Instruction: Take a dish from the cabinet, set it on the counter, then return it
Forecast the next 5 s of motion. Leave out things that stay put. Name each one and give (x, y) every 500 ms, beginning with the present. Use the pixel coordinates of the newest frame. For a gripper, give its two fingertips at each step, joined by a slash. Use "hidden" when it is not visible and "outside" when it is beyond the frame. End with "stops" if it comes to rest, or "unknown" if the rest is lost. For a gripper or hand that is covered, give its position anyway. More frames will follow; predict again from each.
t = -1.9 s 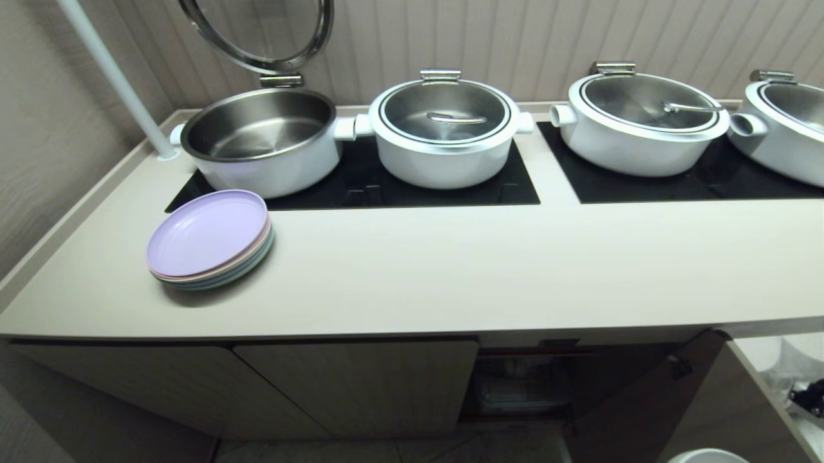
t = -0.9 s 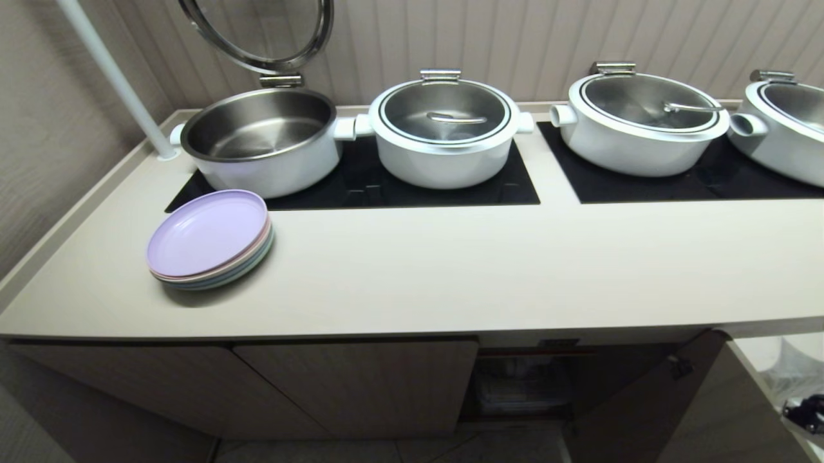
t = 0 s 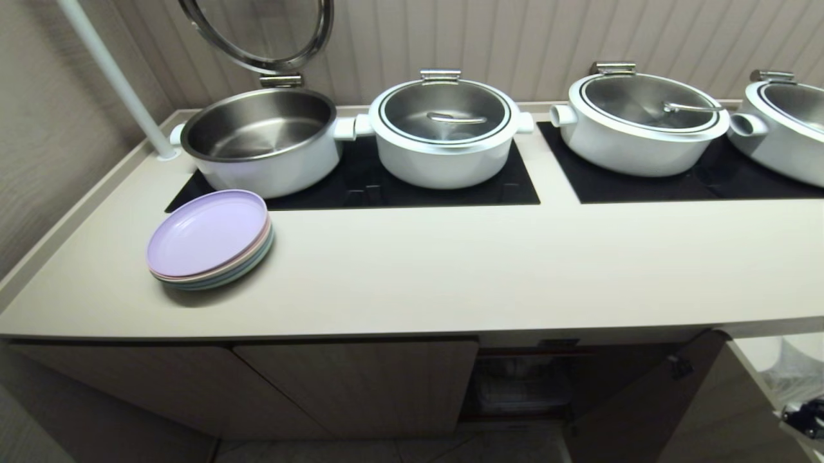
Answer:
white bowl: hidden hidden hidden hidden hidden hidden (648, 391) (617, 347) (591, 331) (568, 312) (551, 294)
robot's right gripper: outside outside outside outside outside outside (668, 387)/(673, 387) (634, 348)/(638, 348) (605, 327)/(609, 327) (593, 317)/(598, 316) (574, 296)/(579, 297)

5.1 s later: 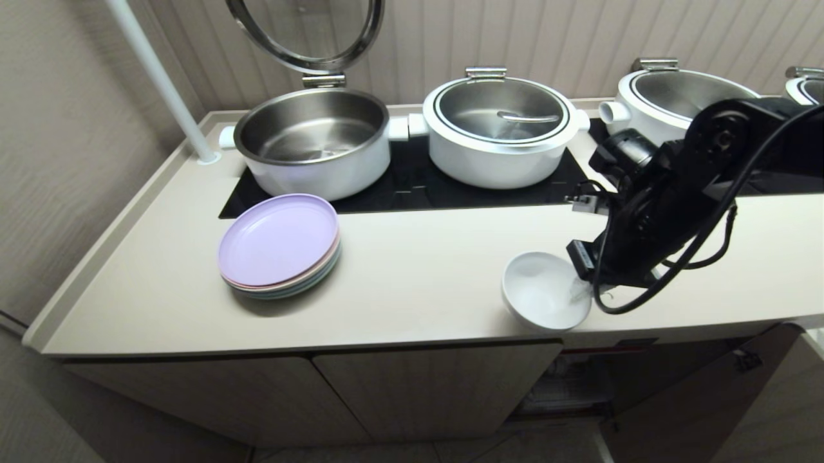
white bowl: (547, 292) (538, 277) stops
robot's right gripper: (571, 297)/(576, 298) (563, 289)/(568, 290) (562, 282)/(567, 284) (561, 285)/(566, 286) (556, 283)/(574, 289) (541, 279)/(588, 293) (543, 275)/(603, 287) (547, 249)/(596, 259) (586, 201)/(588, 202) (665, 219)/(668, 219) (811, 357)/(814, 356)

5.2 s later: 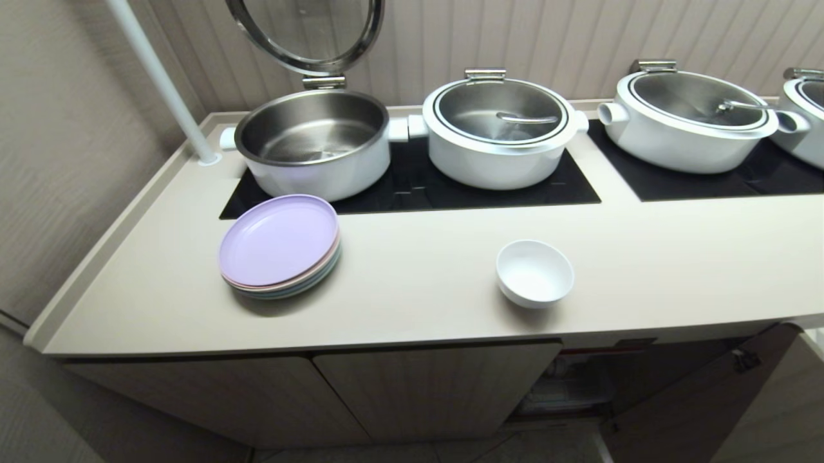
robot's right gripper: outside outside outside outside outside outside outside (697, 135)/(699, 134) (574, 167)/(575, 166) (548, 186)/(550, 185) (579, 239)/(581, 238)

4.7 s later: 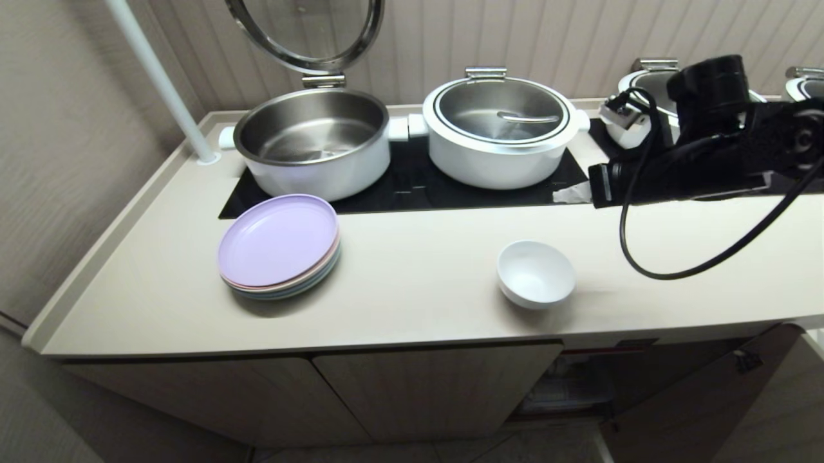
robot's right gripper: (556, 197)/(558, 197) (582, 254)/(584, 253) (565, 262)/(587, 255) (550, 275)/(583, 262) (547, 283)/(584, 264) (535, 287)/(574, 264) (526, 281)/(569, 262) (525, 281)/(568, 262) (529, 280)/(565, 264) (546, 269)/(550, 268) (560, 265)/(564, 263)

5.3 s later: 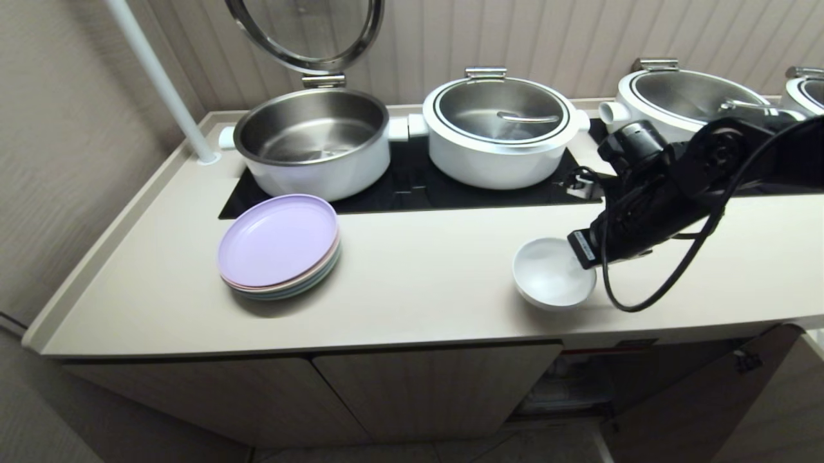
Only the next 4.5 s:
white bowl: (554, 274) (585, 278) (620, 273) (677, 313) (741, 397) (769, 437) (764, 455) (753, 460) (748, 462) (745, 462)
robot's right gripper: (571, 266)/(575, 265) (601, 274)/(606, 274) (640, 269)/(646, 270) (702, 296)/(708, 296) (769, 399)/(776, 399) (814, 450)/(821, 449) outside outside stops

